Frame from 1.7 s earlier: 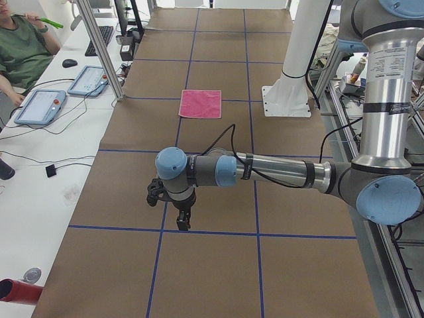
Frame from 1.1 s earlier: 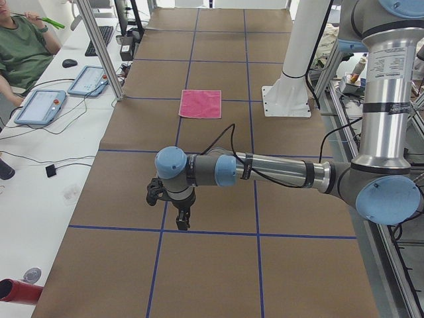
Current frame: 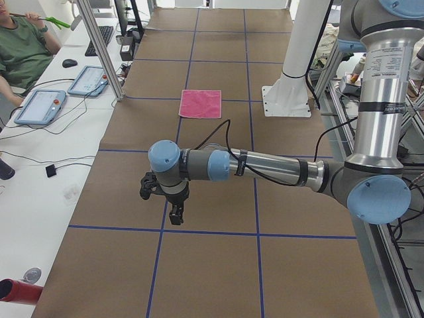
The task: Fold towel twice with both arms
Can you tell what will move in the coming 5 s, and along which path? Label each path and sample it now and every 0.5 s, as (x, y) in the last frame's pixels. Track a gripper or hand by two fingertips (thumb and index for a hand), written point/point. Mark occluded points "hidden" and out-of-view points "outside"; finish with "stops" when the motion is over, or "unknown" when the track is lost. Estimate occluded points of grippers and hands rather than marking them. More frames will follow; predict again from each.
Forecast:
hand on the left: (23, 99)/(21, 106) (23, 99)/(21, 106) (23, 99)/(21, 106) (23, 99)/(21, 106) (23, 99)/(21, 106) (24, 99)/(22, 105) (25, 95)/(25, 101) (28, 87)/(29, 92) (31, 79)/(34, 84) (23, 28)/(27, 31) (18, 17)/(19, 16)
robot's left gripper: (181, 221)/(186, 198) (157, 194)/(163, 174) (157, 164)/(163, 146) (166, 147)/(169, 130) (185, 131)/(183, 115) (200, 121)/(195, 106) (211, 118)/(207, 104) (215, 118)/(211, 105) (218, 119)/(214, 107) stops
robot's right gripper: (209, 7)/(209, 4) (199, 10)/(201, 6) (192, 15)/(195, 12) (192, 23)/(195, 20) (193, 28)/(196, 25) (195, 33)/(196, 29) stops

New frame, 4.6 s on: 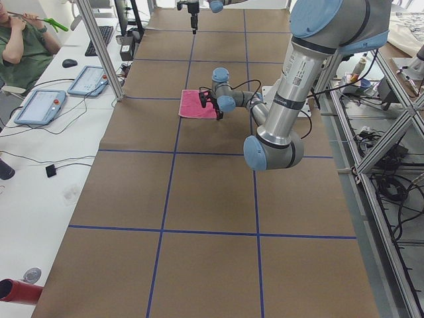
hand on the left: (21, 18)/(25, 21) (18, 17)/(18, 15) (19, 31)/(18, 29) (22, 57)/(23, 58) (26, 83)/(28, 87) (27, 92)/(29, 96) stops
robot's left gripper: (218, 119)/(215, 108) (218, 118)/(215, 108) (218, 118)/(215, 109) (218, 117)/(216, 109) (217, 112)/(217, 112) (218, 105)/(218, 105) (213, 96)/(213, 96) (200, 102)/(200, 102) (195, 106)/(195, 105) (196, 101)/(196, 101) (200, 98)/(200, 98)
robot's right gripper: (195, 35)/(197, 31) (195, 35)/(197, 31) (195, 35)/(197, 31) (195, 35)/(197, 31) (195, 35)/(197, 31) (195, 34)/(197, 31) (193, 35)/(195, 32) (194, 41)/(196, 39) (195, 52)/(198, 48) (196, 62)/(200, 58) (193, 66)/(197, 62)

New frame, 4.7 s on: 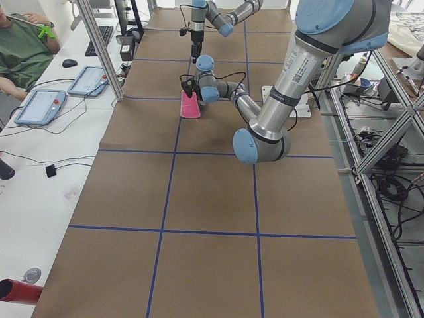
hand on the right: (29, 19)/(23, 15) (29, 20)/(22, 16) (28, 20)/(22, 17) (28, 20)/(22, 17) (28, 21)/(22, 17) (30, 20)/(23, 16) (31, 20)/(25, 16) (31, 21)/(25, 17) (29, 23)/(25, 20) (28, 25)/(24, 23) (31, 26)/(27, 24)
robot's left gripper: (198, 99)/(198, 99) (201, 98)/(201, 98) (201, 99)/(201, 98) (201, 99)/(201, 98) (201, 99)/(201, 99) (201, 99)/(201, 99) (201, 98)/(201, 98) (199, 98)/(199, 98) (195, 100)/(195, 100) (192, 105)/(192, 104) (189, 108)/(189, 107)
robot's right gripper: (195, 64)/(199, 60) (192, 69)/(196, 65) (194, 80)/(197, 77) (197, 86)/(200, 83) (197, 88)/(201, 85) (197, 90)/(200, 88) (198, 91)/(199, 89) (196, 88)/(196, 88) (193, 86)/(193, 86) (188, 87)/(189, 87) (184, 89)/(185, 89)

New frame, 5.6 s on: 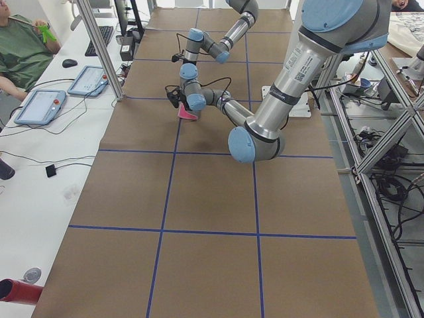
pink and grey towel: (190, 106) (190, 107) (190, 107) (190, 107) (190, 107) (190, 107) (190, 107) (190, 107) (190, 107) (191, 107) (200, 108)
hand on the right: (36, 27)/(34, 23) (42, 25)/(41, 20) (42, 25)/(43, 20) (42, 26)/(43, 20) (41, 26)/(42, 21) (41, 26)/(42, 21) (42, 26)/(42, 21) (42, 26)/(43, 21) (43, 23)/(44, 17) (44, 15)/(45, 7) (45, 15)/(47, 7)
robot's left gripper: (186, 109)/(186, 109) (186, 111)/(184, 108) (187, 113)/(179, 102) (186, 113)/(177, 101) stops
robot's right gripper: (184, 90)/(184, 90) (183, 91)/(185, 88) (182, 90)/(187, 86) (182, 90)/(185, 86) (186, 90)/(189, 86) (189, 90)/(195, 87) (190, 89)/(196, 85) (192, 90)/(200, 87) (194, 91)/(199, 90) (196, 90)/(196, 90) (206, 88)/(206, 88)

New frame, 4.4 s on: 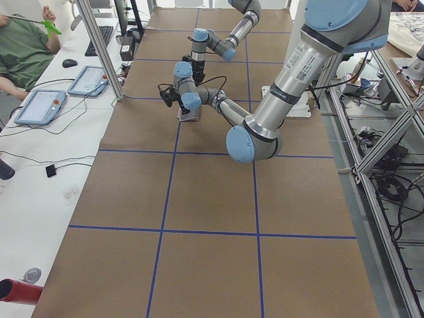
pink and grey towel: (190, 107) (199, 108) (208, 108) (214, 110) (219, 112) stops
hand on the right: (44, 15)/(45, 7) (45, 15)/(46, 7) (47, 16)/(48, 8) (46, 17)/(46, 10) (45, 19)/(42, 13) (50, 22)/(47, 15) (57, 26)/(56, 19) (56, 24)/(55, 18) (44, 20)/(41, 14) (31, 17)/(26, 11) (27, 19)/(22, 15)
robot's left gripper: (183, 113)/(175, 101) (183, 113)/(174, 101) (182, 114)/(174, 102) (182, 114)/(174, 102) (181, 114)/(173, 102) (182, 118)/(175, 105) (197, 110)/(188, 97) (228, 108)/(218, 97) (244, 114)/(235, 103) (245, 117)/(236, 108) (245, 118)/(238, 109)
robot's right gripper: (196, 90)/(196, 90) (204, 87)/(204, 87) (225, 95)/(225, 95) (235, 104)/(235, 104) (232, 104)/(237, 102) (211, 86)/(219, 85) (192, 67)/(197, 65) (185, 58)/(190, 56) stops

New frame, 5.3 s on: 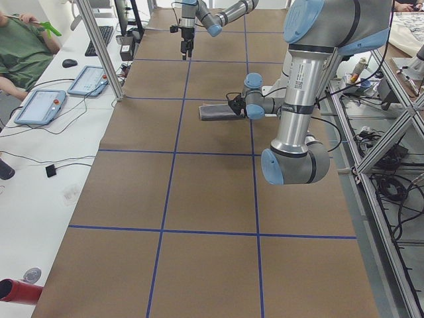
pink and grey towel: (221, 113) (220, 112) (219, 112) (218, 111) (211, 112) stops
hand on the right: (25, 21)/(20, 17) (27, 20)/(22, 16) (29, 19)/(24, 15) (31, 19)/(26, 15) (33, 20)/(28, 17) (35, 18)/(30, 13) (36, 16)/(31, 10) (36, 17)/(32, 10) (36, 18)/(32, 11) (34, 18)/(30, 11) (32, 19)/(28, 13)
robot's left gripper: (245, 117)/(239, 110) (243, 113)/(241, 111) (243, 102)/(242, 102) (226, 99)/(226, 99) (204, 105)/(204, 105) (200, 109)/(200, 109) (202, 117)/(197, 112) (201, 112)/(190, 101) (183, 111)/(172, 97) (162, 137)/(158, 121) (155, 173)/(158, 155)
robot's right gripper: (185, 60)/(190, 58) (185, 61)/(190, 58) (186, 61)/(191, 59) (187, 62)/(191, 60) (186, 63)/(191, 61) (186, 64)/(190, 61) (185, 65)/(190, 62) (185, 65)/(190, 62) (179, 58)/(184, 55) (175, 43)/(177, 37) (180, 29)/(180, 22)

